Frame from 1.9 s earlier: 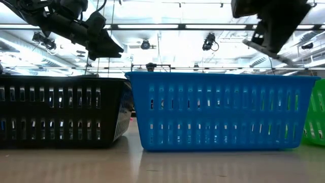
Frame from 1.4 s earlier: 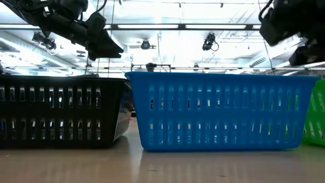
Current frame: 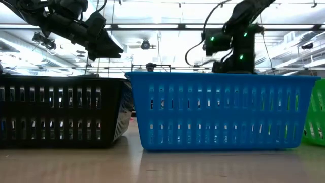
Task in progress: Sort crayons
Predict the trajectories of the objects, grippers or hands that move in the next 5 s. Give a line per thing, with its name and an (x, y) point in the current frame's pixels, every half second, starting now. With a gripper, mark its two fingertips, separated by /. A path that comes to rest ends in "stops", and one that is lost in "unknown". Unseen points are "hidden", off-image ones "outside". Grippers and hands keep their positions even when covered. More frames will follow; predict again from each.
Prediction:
light pink crayon: hidden hidden hidden hidden hidden (199, 62) (209, 94) (209, 124) (208, 139) stops
robot's right gripper: (242, 106)/(243, 105) (240, 113)/(241, 112) (247, 123)/(248, 122) (246, 120)/(246, 120) (218, 90)/(218, 90) (194, 59)/(194, 59) (194, 87)/(193, 88) (194, 62)/(192, 68) (208, 83)/(207, 83) (256, 109)/(254, 108) (262, 109)/(261, 108)

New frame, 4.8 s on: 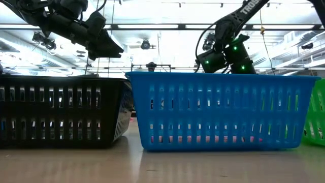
light pink crayon: hidden hidden hidden hidden hidden (204, 69) (200, 46) (214, 81) (215, 132) (220, 136) (225, 138)
robot's right gripper: (262, 109)/(261, 108) (271, 115)/(269, 114) (272, 121)/(272, 121) (274, 115)/(274, 115) (253, 105)/(253, 105) (220, 78)/(220, 78) (210, 52)/(210, 52) (225, 82)/(223, 84) (223, 69)/(219, 75) (205, 81)/(203, 83) (213, 107)/(212, 106)

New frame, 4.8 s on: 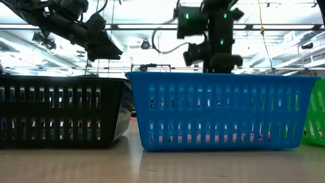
magenta crayon: hidden hidden hidden hidden hidden hidden hidden hidden hidden (156, 69) (129, 68)
robot's left gripper: (120, 58)/(123, 53) (120, 58)/(123, 53) (120, 58)/(123, 53) (123, 49)/(119, 42) (131, 75)/(128, 71) (136, 80)/(134, 76) (144, 80)/(142, 77) (152, 77)/(150, 74) (155, 72)/(154, 71) (153, 74)/(153, 74) (119, 66)/(118, 65)
robot's right gripper: (217, 102)/(216, 102) (203, 113)/(202, 112) (206, 123)/(206, 122) (206, 124)/(206, 124) (198, 108)/(198, 108) (193, 103)/(193, 103) (181, 87)/(181, 87) (170, 68)/(170, 68) (168, 64)/(168, 64) (168, 63)/(168, 63) (185, 50)/(185, 51)

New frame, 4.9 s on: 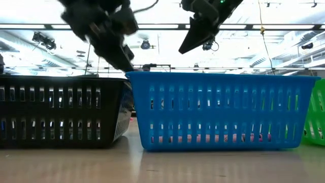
magenta crayon: (138, 73) (93, 49) (87, 85) (77, 105) (67, 125) (63, 129) stops
robot's left gripper: (132, 73)/(131, 71) (75, 45)/(71, 41) (67, 78)/(64, 76) (64, 84)/(57, 78) (87, 65)/(73, 51) (119, 65)/(112, 64) (121, 83)/(115, 84) (121, 83)/(115, 84) (122, 83)/(116, 84) (132, 82)/(129, 82) (140, 75)/(139, 75)
robot's right gripper: (181, 51)/(182, 52) (194, 59)/(195, 59) (194, 64)/(195, 64) (205, 74)/(205, 74) (203, 90)/(203, 89) (215, 111)/(216, 110) (211, 121)/(211, 120) (219, 125)/(219, 124) (214, 120)/(214, 120) (196, 104)/(196, 104) (172, 73)/(172, 73)

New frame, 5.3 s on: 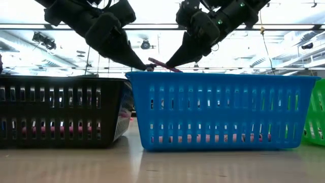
magenta crayon: (166, 66) (167, 62) (166, 62) (130, 51) (93, 68) (81, 84) (77, 99) (67, 113) (57, 126) (51, 134) (51, 134)
robot's left gripper: (146, 68)/(146, 67) (154, 55)/(155, 53) (155, 56)/(155, 55) (128, 48)/(127, 45) (81, 51)/(79, 48) (61, 75)/(57, 74) (71, 93)/(68, 92) (70, 102)/(65, 101) (78, 90)/(63, 86) (102, 41)/(92, 32) (106, 42)/(100, 35)
robot's right gripper: (168, 65)/(168, 65) (164, 58)/(164, 59) (161, 55)/(162, 55) (173, 63)/(173, 64) (182, 88)/(183, 88) (179, 91)/(181, 92) (180, 92)/(182, 92) (181, 93)/(183, 93) (191, 105)/(193, 105) (188, 113)/(190, 113) (188, 124)/(191, 123)

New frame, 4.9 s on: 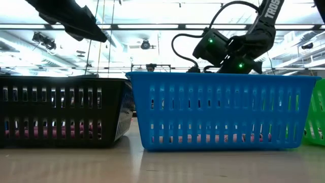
magenta crayon: hidden hidden hidden hidden hidden (174, 78) hidden hidden hidden (152, 67) (107, 49)
robot's left gripper: (106, 40)/(99, 33) (106, 44)/(98, 39) (104, 49)/(97, 44) (112, 54)/(108, 50) (131, 69)/(131, 67) (153, 76)/(156, 75) (164, 71)/(167, 69) (166, 72)/(168, 71) (167, 73)/(167, 72) (152, 62)/(152, 62) (90, 33)/(88, 30)
robot's right gripper: (188, 122)/(191, 121) (190, 126)/(191, 126) (189, 121)/(190, 121) (181, 97)/(181, 97) (174, 79)/(174, 79) (171, 74)/(171, 74) (171, 74)/(171, 73) (171, 73)/(171, 73) (170, 72)/(170, 71) (181, 52)/(181, 52) (191, 67)/(192, 66)

